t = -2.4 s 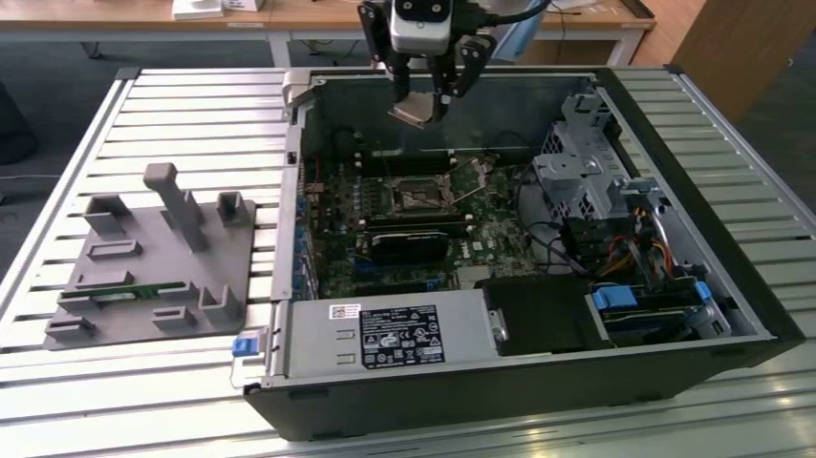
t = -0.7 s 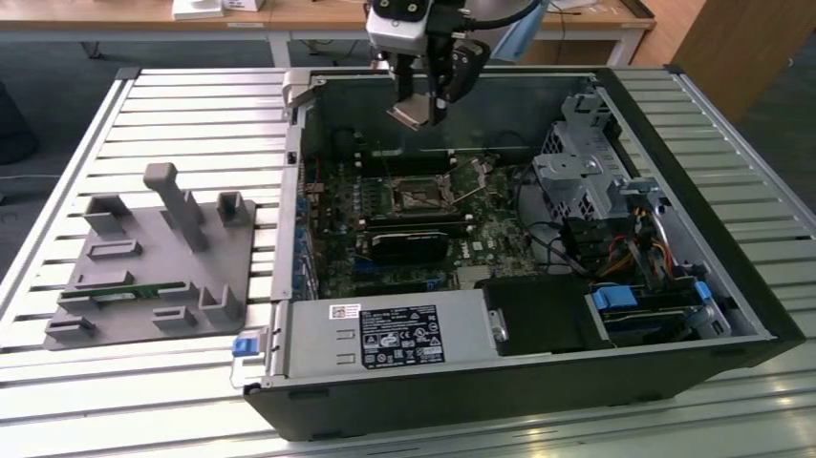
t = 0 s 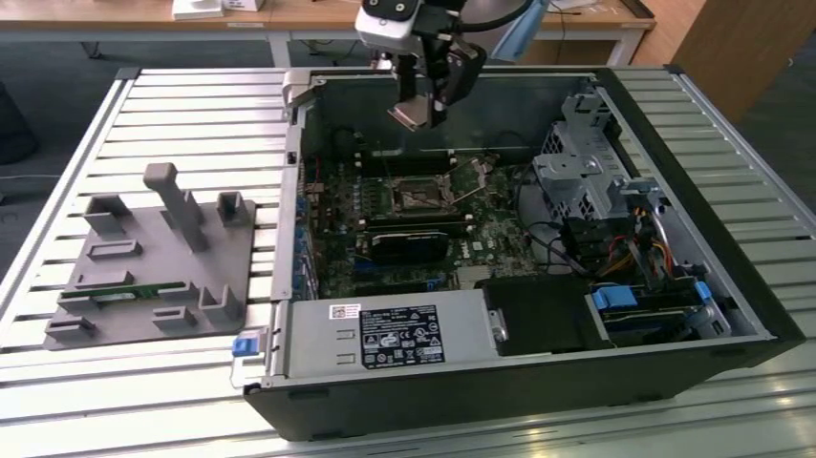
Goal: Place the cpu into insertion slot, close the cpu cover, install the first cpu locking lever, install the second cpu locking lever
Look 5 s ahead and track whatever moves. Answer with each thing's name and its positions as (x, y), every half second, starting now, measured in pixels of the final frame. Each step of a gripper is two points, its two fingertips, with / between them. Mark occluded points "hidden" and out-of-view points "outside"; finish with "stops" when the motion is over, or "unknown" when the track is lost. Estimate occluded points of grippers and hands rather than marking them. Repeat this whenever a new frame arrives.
gripper: (434, 133)/(408, 112) (433, 134)/(410, 113) (433, 135)/(411, 114) (432, 137)/(412, 114) (432, 138)/(414, 115) (431, 139)/(415, 116) (430, 141)/(416, 117) (428, 143)/(417, 118) (428, 145)/(418, 121) stops

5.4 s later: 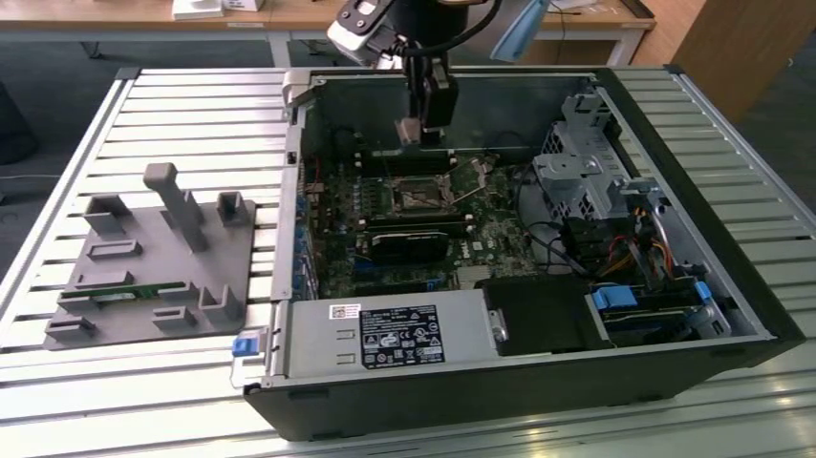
silver CPU chip: (414, 131) (415, 135) (417, 138) (418, 140) (418, 142) (418, 143) (418, 145) stops
gripper: (428, 154)/(419, 130) (428, 158)/(419, 135) (430, 161)/(421, 137) (431, 163)/(422, 139) (431, 164)/(422, 141) (431, 166)/(422, 143) stops

